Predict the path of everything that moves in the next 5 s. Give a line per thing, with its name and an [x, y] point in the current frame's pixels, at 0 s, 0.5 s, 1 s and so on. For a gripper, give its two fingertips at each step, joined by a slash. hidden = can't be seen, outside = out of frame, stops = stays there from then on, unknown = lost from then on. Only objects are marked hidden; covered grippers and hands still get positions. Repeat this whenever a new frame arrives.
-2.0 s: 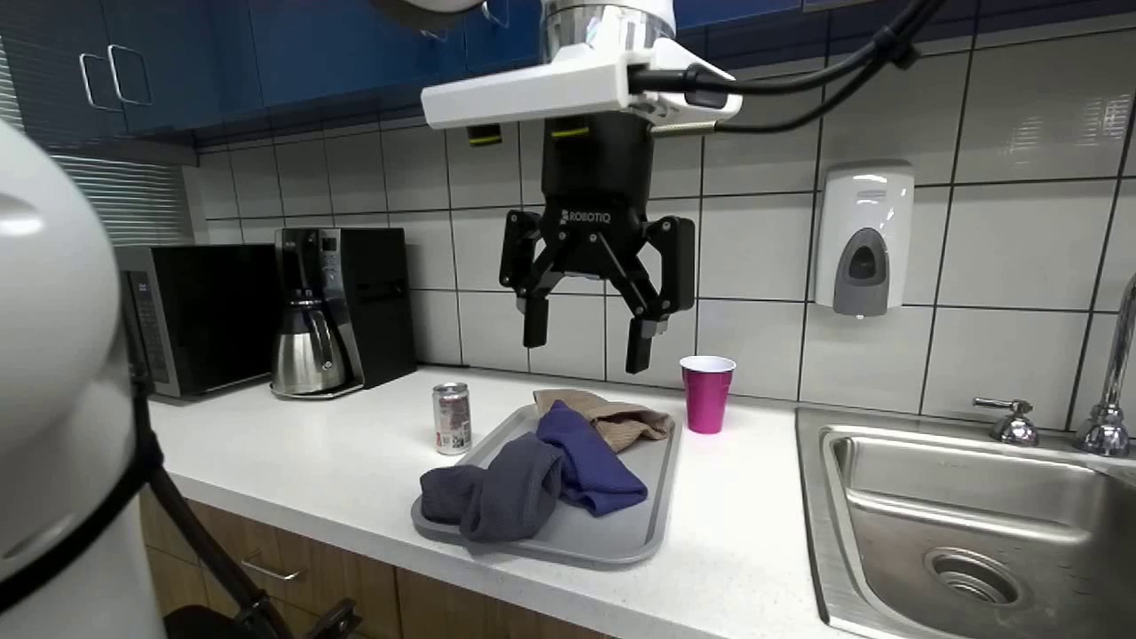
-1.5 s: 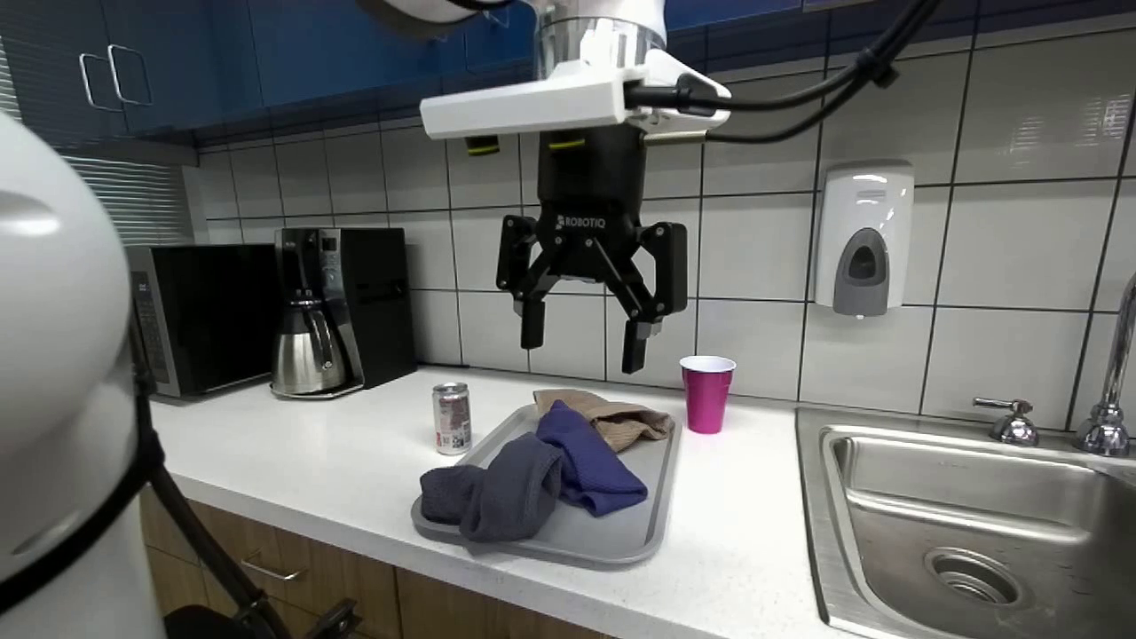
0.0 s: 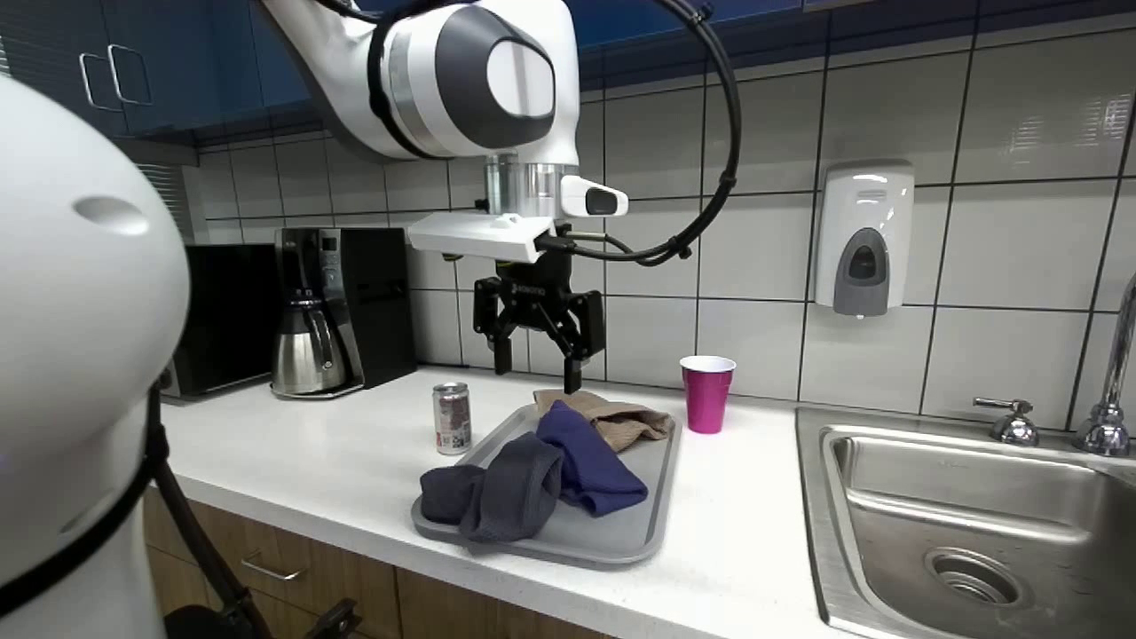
dark gray cloth: [497, 490] [497, 490] [497, 490] [497, 491] [495, 493] [492, 495] [492, 494] [492, 492] [493, 485] [493, 465] [483, 439]
gripper: [572, 391]/[506, 375] [554, 444]/[491, 424] [541, 484]/[480, 461] [539, 496]/[480, 474] [532, 503]/[475, 479] [525, 508]/[471, 482] [526, 511]/[476, 488] [513, 506]/[493, 496] [509, 495]/[500, 490] [508, 472]/[499, 468] [502, 433]/[492, 430]

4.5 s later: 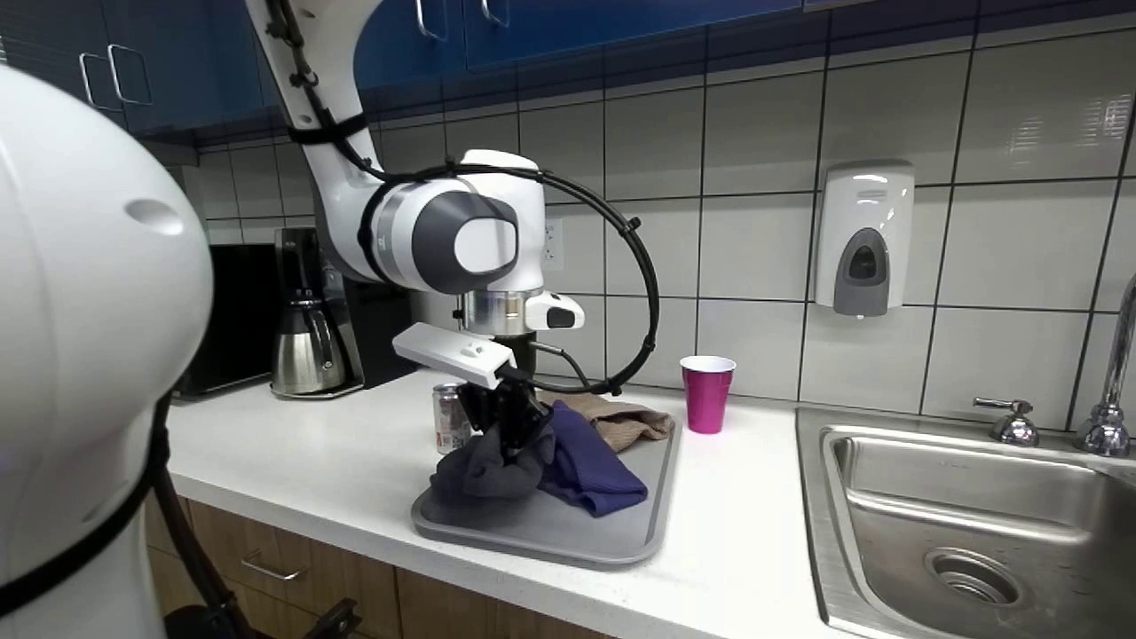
dark gray cloth: [493, 463] [483, 437] [472, 411] [458, 388] [430, 373] [394, 362] [359, 364] [333, 374] [321, 388] [323, 411] [327, 437]
gripper: [508, 470]/[498, 466] [500, 431]/[490, 428] [486, 405]/[476, 403] [476, 384]/[467, 382] [447, 369]/[438, 368] [412, 354]/[402, 353] [375, 351]/[365, 351] [353, 364]/[342, 364] [341, 377]/[331, 378] [342, 402]/[332, 402] [351, 429]/[341, 429]

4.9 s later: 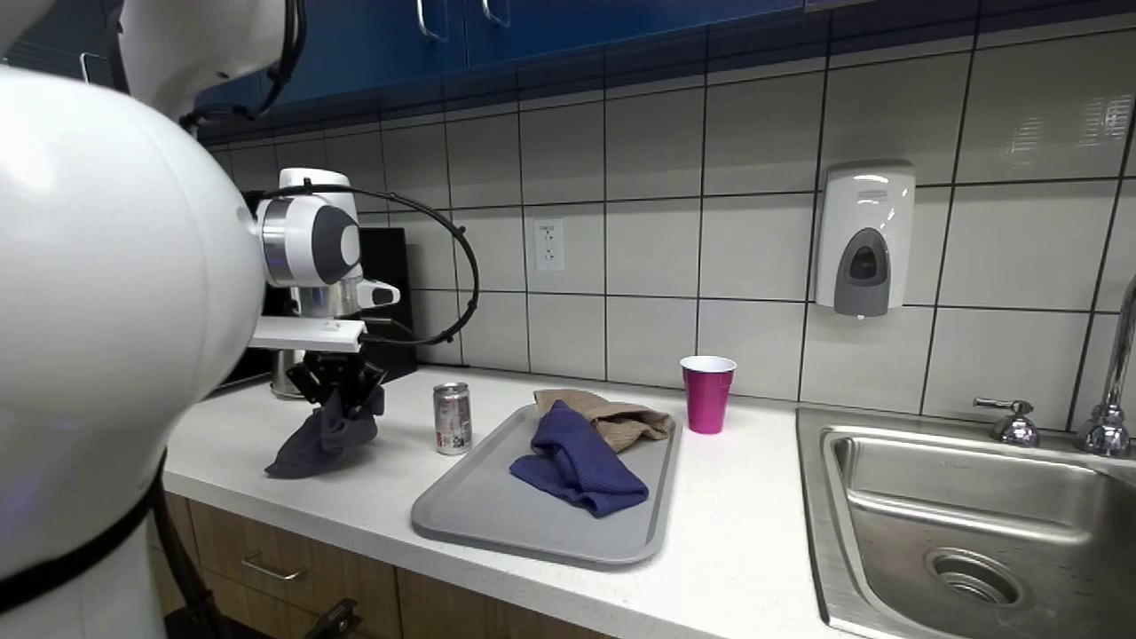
gripper: [349, 426]/[339, 425] [359, 442]/[349, 441] [380, 439]/[343, 438] [393, 421]/[335, 420] [397, 396]/[341, 395] [413, 374]/[357, 373] [433, 361]/[377, 360] [458, 353]/[401, 350] [492, 355]/[433, 352] [545, 365]/[481, 363] [579, 376]/[511, 374]

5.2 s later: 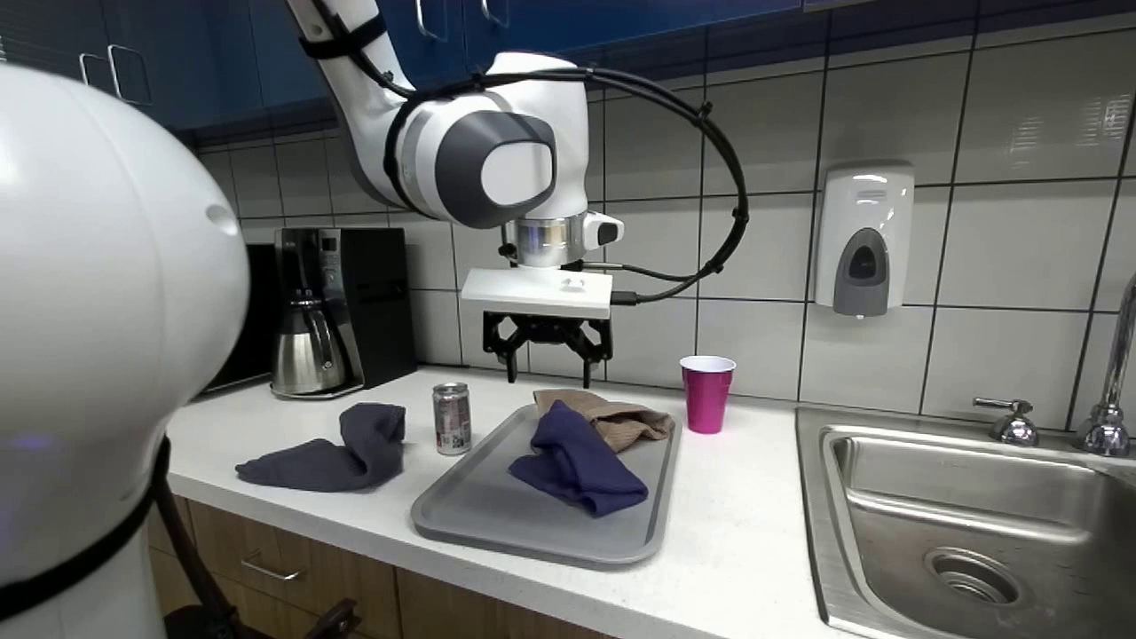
navy blue cloth: [579, 463] [579, 463] [579, 463] [579, 466] [581, 469] [582, 473] [583, 475] [584, 475] [585, 467] [592, 455] [605, 438]
gripper: [585, 383]/[516, 381] [578, 404]/[511, 404] [585, 414]/[521, 420] [594, 431]/[533, 439] [602, 445]/[543, 453] [607, 457]/[555, 464] [596, 463]/[578, 466] [592, 460]/[585, 461] [593, 444]/[586, 444] [598, 424]/[591, 424] [610, 401]/[603, 401]

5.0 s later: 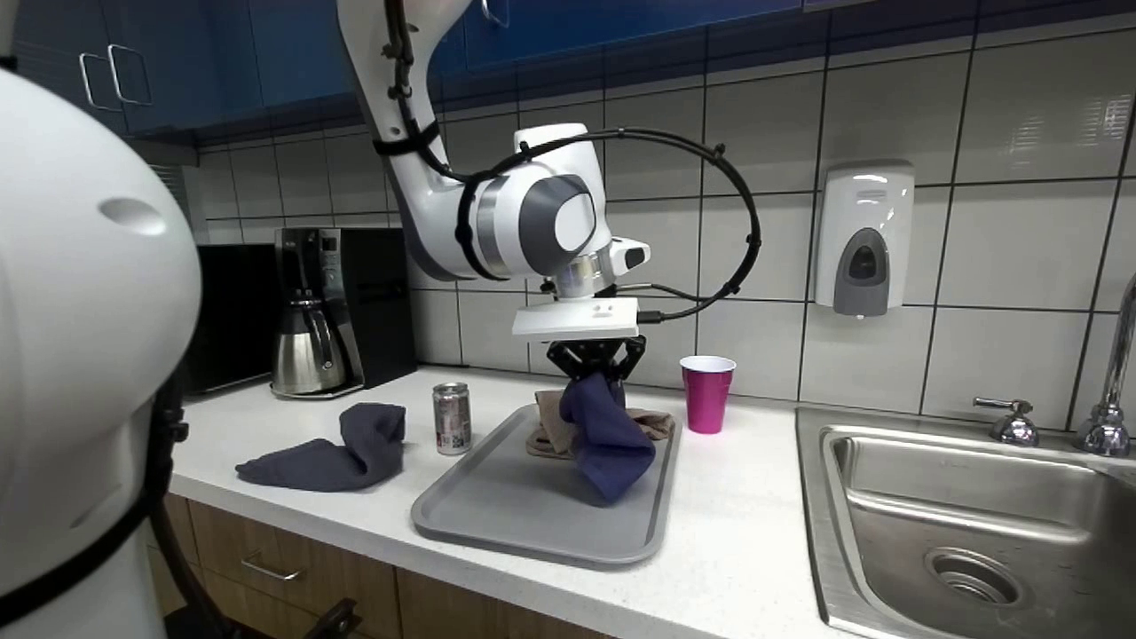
navy blue cloth: [605, 438] [634, 427] [666, 433] [699, 441] [714, 460] [730, 477] [740, 494] stops
gripper: [610, 401]/[603, 401] [637, 390]/[630, 390] [678, 391]/[670, 391] [711, 400]/[702, 400] [723, 419]/[714, 418] [739, 437]/[731, 436] [754, 465]/[745, 464] [762, 485]/[745, 482] [784, 478]/[727, 468] [789, 469]/[719, 457] [771, 453]/[702, 442]

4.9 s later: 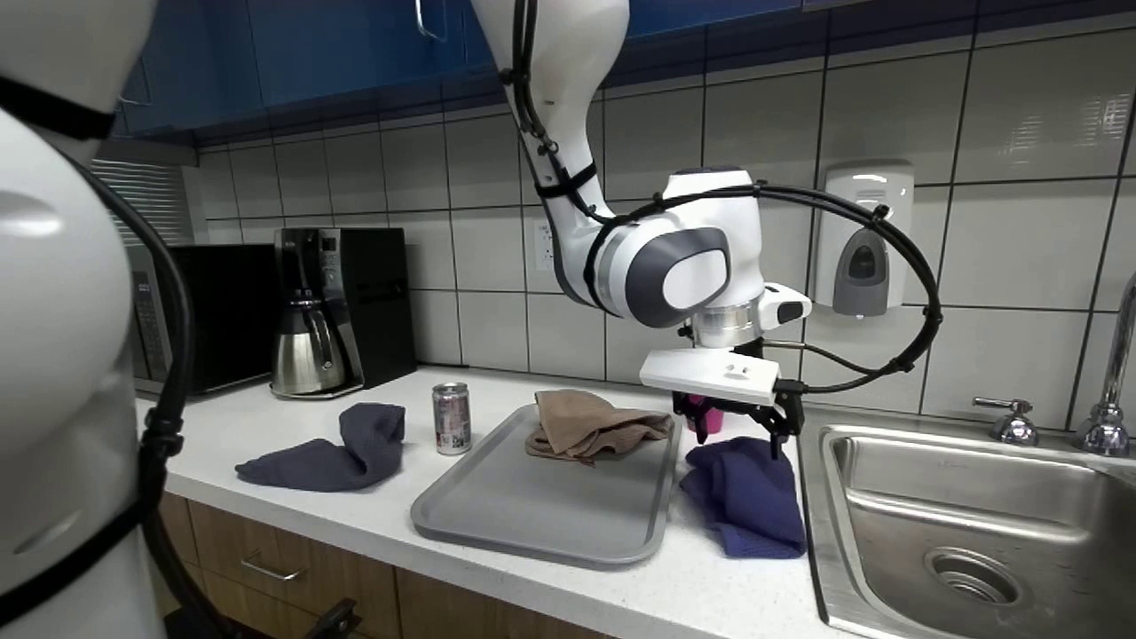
gripper: [775, 455]/[706, 444] [737, 443]/[673, 431] [696, 432]/[639, 415] [660, 421]/[609, 403] [634, 410]/[588, 390] [620, 415]/[576, 394] [620, 429]/[577, 408] [619, 440]/[578, 418] [609, 445]/[584, 431] [598, 438]/[596, 437] [601, 433]/[598, 431]

